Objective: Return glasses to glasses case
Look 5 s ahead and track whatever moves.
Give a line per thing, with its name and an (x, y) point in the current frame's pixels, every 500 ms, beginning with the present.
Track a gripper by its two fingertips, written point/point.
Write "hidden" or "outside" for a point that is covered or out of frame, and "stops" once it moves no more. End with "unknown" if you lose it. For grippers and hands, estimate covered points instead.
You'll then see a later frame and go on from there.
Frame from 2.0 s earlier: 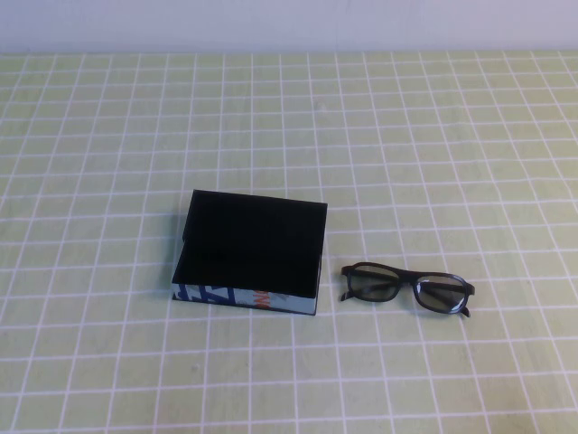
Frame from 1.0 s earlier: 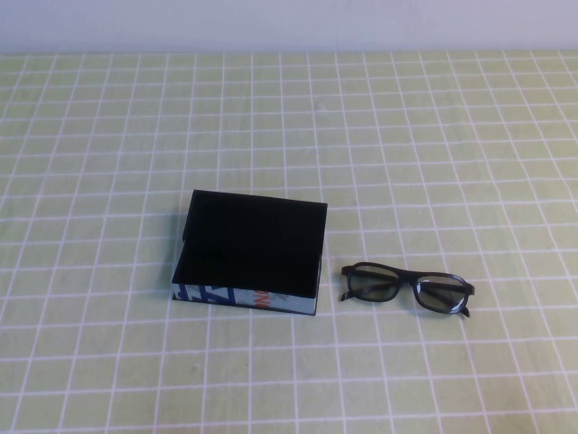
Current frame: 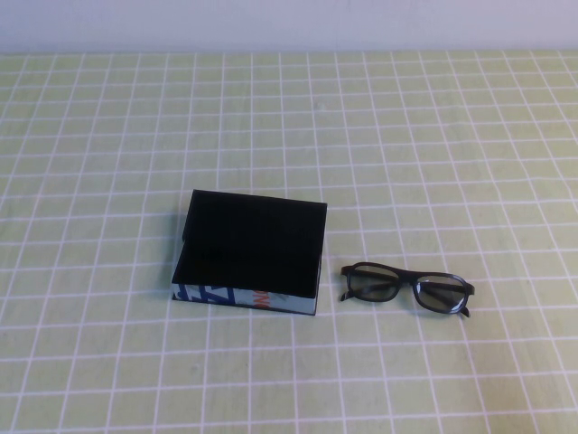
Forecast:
robot's left gripper: outside outside outside outside (23, 272)/(23, 272) (86, 294)/(86, 294) (95, 328)/(95, 328) (105, 348)/(105, 348) (106, 349)/(106, 349) (106, 349)/(106, 349) (107, 354)/(107, 354)
robot's right gripper: outside outside outside outside (485, 129)/(485, 129) (415, 271)/(417, 264) (400, 289)/(405, 265) (391, 271)/(398, 251) (394, 278)/(402, 260) (386, 283)/(395, 266) (385, 289)/(390, 281)

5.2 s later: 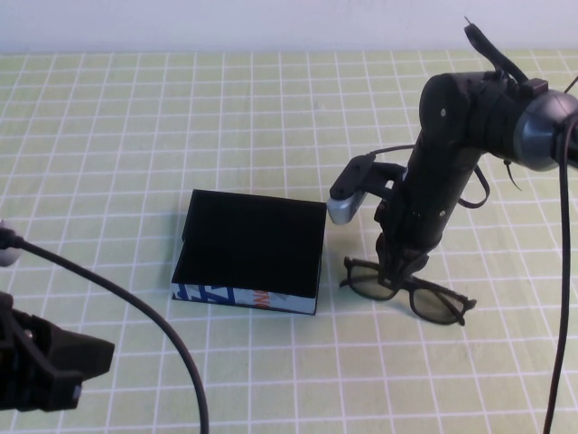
black-framed glasses: (407, 291) (341, 230) (261, 241) (251, 259) (248, 270) (250, 274) (250, 274) (250, 274) hidden hidden hidden
black glasses case with printed sides: (250, 252) (250, 252) (250, 252) (250, 252) (250, 252) (250, 252) (250, 252) (250, 252) (249, 261) (247, 273) (245, 284)
robot's left gripper: (107, 356)/(107, 356) (105, 356)/(105, 356) (103, 345)/(103, 345) (103, 345)/(103, 345) (100, 344)/(100, 344) (130, 321)/(130, 321) (205, 310)/(205, 310) (211, 324)/(211, 324) (209, 310)/(209, 310) (207, 307)/(207, 307) (209, 315)/(209, 315)
robot's right gripper: (387, 284)/(387, 283) (323, 184)/(323, 183) (238, 247)/(238, 246) (233, 249)/(233, 247) (236, 250)/(239, 241) (284, 149)/(284, 149) (290, 155)/(290, 155) (304, 184)/(304, 184) (281, 198)/(282, 198) (266, 205)/(266, 205) (214, 248)/(214, 248)

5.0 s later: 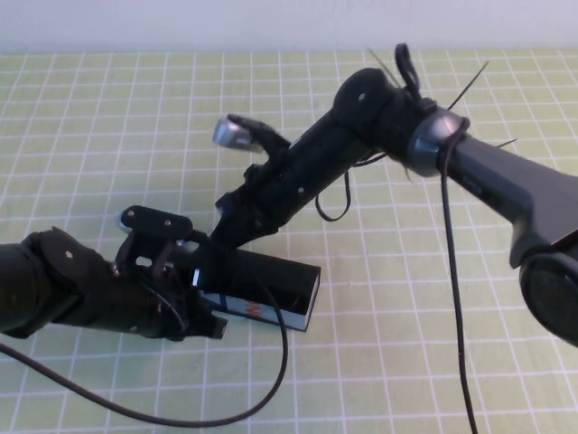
robot's left gripper: (209, 315)/(209, 315) (141, 316)/(141, 316) (63, 350)/(63, 350) outside outside outside outside outside outside outside outside
robot's right gripper: (214, 248)/(214, 248) (222, 265)/(222, 265) (235, 213)/(235, 213) (309, 38)/(309, 38) (477, 21)/(477, 21) (553, 322)/(553, 322) outside stops

